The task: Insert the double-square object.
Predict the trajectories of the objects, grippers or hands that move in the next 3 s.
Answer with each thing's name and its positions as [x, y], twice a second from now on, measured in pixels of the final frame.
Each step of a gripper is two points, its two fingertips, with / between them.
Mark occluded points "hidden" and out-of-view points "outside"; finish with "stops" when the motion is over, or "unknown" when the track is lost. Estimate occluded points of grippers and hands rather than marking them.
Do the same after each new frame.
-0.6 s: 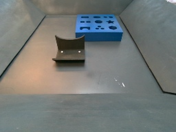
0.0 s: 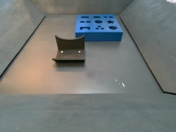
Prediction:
purple double-square peg: hidden [93, 1] [91, 3] [90, 6] [88, 8] [87, 11] [85, 12]
robot gripper: outside outside outside outside [88, 5]/[88, 3] [86, 9]/[86, 7] [85, 10]/[85, 8]

